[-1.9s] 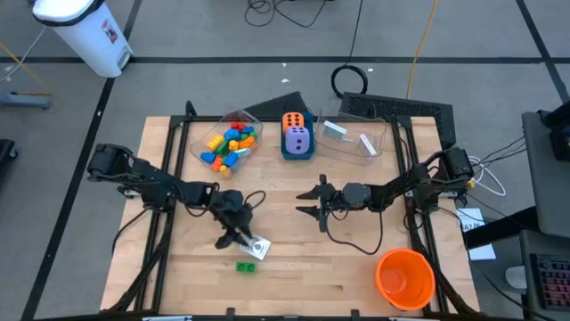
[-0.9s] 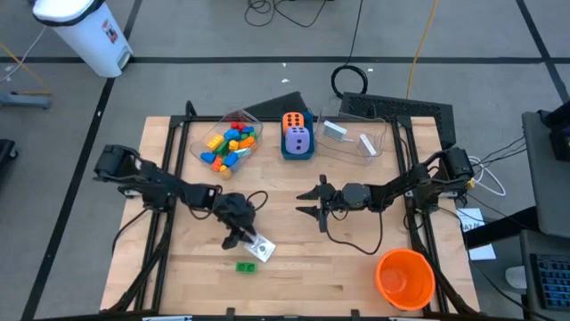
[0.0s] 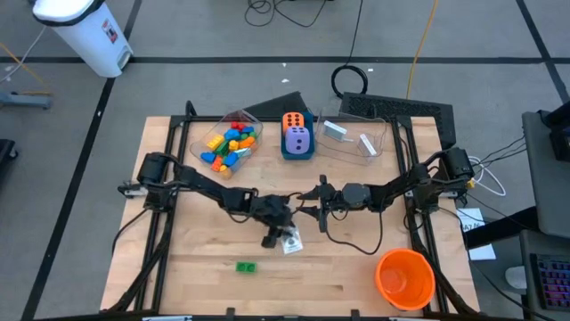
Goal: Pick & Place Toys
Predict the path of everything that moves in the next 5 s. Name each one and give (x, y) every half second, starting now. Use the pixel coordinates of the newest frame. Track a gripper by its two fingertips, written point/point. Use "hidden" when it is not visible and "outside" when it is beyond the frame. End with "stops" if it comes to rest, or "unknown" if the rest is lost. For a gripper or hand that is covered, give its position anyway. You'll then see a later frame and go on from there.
playing card box: (291, 239) (296, 217) (298, 208) stops
robot's left gripper: (289, 229)/(287, 236) (295, 199)/(295, 207) (299, 192)/(300, 200) (274, 186)/(274, 195) (262, 196)/(262, 205) stops
robot's right gripper: (295, 208)/(296, 199) (295, 207)/(296, 198) (295, 206)/(296, 197) (288, 202)/(290, 193) (285, 189)/(291, 181) (285, 194)/(291, 187) (285, 196)/(290, 189) (288, 203)/(293, 195) (289, 208)/(298, 195) (288, 213)/(298, 197) (289, 220)/(297, 204)

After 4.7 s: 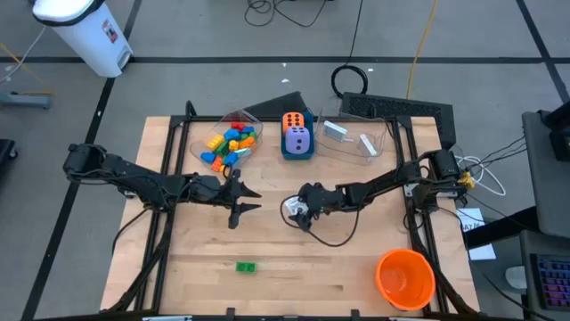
playing card box: (297, 206) (298, 205) (300, 205) (302, 202) (301, 202) (302, 202) (304, 198) (307, 195) stops
robot's right gripper: (288, 216)/(298, 200) (292, 218)/(302, 202) (292, 214)/(302, 198) (294, 206)/(308, 191) (296, 208)/(310, 194) (298, 210)/(312, 195) (310, 203)/(325, 189) (313, 199)/(328, 184) (304, 202)/(317, 186) stops

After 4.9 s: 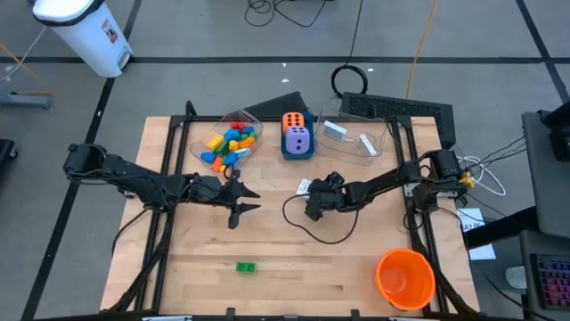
playing card box: (308, 191) (308, 192) (308, 194) (311, 169) (343, 129) (346, 131) (346, 136) (346, 136) hidden hidden hidden
robot's left gripper: (261, 197)/(261, 206) (261, 198)/(261, 206) (261, 198)/(261, 206) (261, 198)/(261, 206) (261, 197)/(261, 206) (261, 197)/(261, 206) (261, 197)/(261, 206) (261, 197)/(261, 206) (261, 197)/(261, 206) (260, 203)/(259, 212) (253, 233)/(250, 243)
robot's right gripper: (308, 202)/(320, 185) (309, 203)/(318, 189) (307, 204)/(315, 190) (308, 180)/(318, 166) (340, 141)/(354, 130) (346, 140)/(359, 130) (345, 143)/(358, 132) (344, 144)/(358, 132) (342, 144)/(356, 132) (313, 162)/(323, 148) (297, 208)/(301, 189)

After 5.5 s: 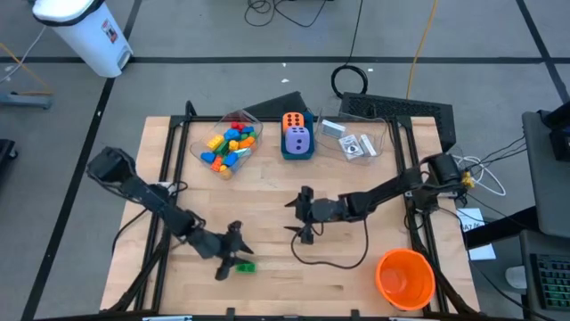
green toy brick: (246, 267) (247, 265) (251, 253) (259, 232) (265, 218) (273, 214) (281, 210) (284, 207) (288, 202) (295, 196) (298, 193)
robot's left gripper: (253, 253)/(251, 262) (254, 255)/(252, 264) (258, 253)/(258, 254) (266, 228)/(266, 228) (269, 213)/(269, 213) (285, 205)/(285, 205) (286, 204)/(286, 204) (287, 203)/(286, 204) (289, 196)/(286, 205) (290, 196)/(286, 213) (299, 196)/(294, 213)
robot's right gripper: (284, 226)/(285, 207) (284, 227)/(285, 207) (284, 227)/(285, 207) (280, 224)/(280, 202) (274, 222)/(274, 198) (275, 221)/(274, 196) (275, 217)/(275, 198) (275, 212)/(275, 202) (275, 207)/(276, 197) (288, 201)/(288, 192) (292, 197)/(293, 188)

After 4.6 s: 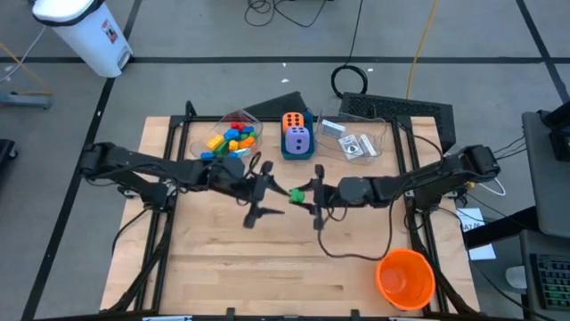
green toy brick: (297, 195) (298, 193) (298, 194) (298, 193) (298, 193) (288, 191) (267, 172) (247, 153) (231, 139) (234, 141) (236, 142)
robot's left gripper: (291, 196)/(286, 213) (303, 197)/(299, 213) (308, 187)/(305, 203) (306, 184)/(303, 199) (304, 188)/(302, 197) (295, 187)/(294, 196) (259, 167)/(258, 176) (239, 148)/(242, 155) (231, 132)/(236, 137) (237, 136)/(242, 141) (239, 141)/(244, 146)
robot's right gripper: (290, 200)/(290, 191) (293, 198)/(294, 189) (295, 201)/(296, 192) (295, 200)/(295, 192) (295, 200)/(295, 192) (296, 202)/(296, 188) (301, 202)/(301, 186) stops

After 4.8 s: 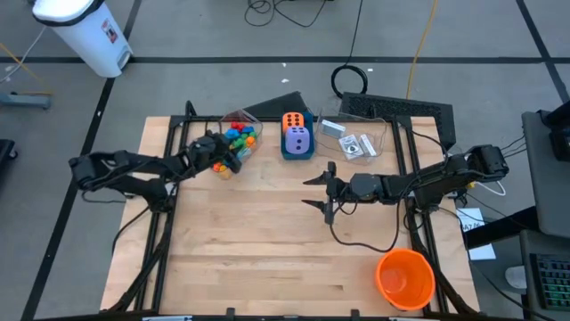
robot's left gripper: (239, 140)/(243, 145) (239, 140)/(244, 146) (239, 131)/(245, 138) (226, 131)/(231, 140) (224, 149)/(226, 158) (228, 161)/(229, 164) (229, 166)/(230, 169) (232, 171)/(232, 173) stops
robot's right gripper: (302, 199)/(303, 183) (302, 199)/(303, 183) (302, 199)/(303, 183) (307, 197)/(308, 181) (329, 191)/(330, 175) (346, 184)/(347, 177) (352, 185)/(352, 182) (351, 189)/(351, 188) stops

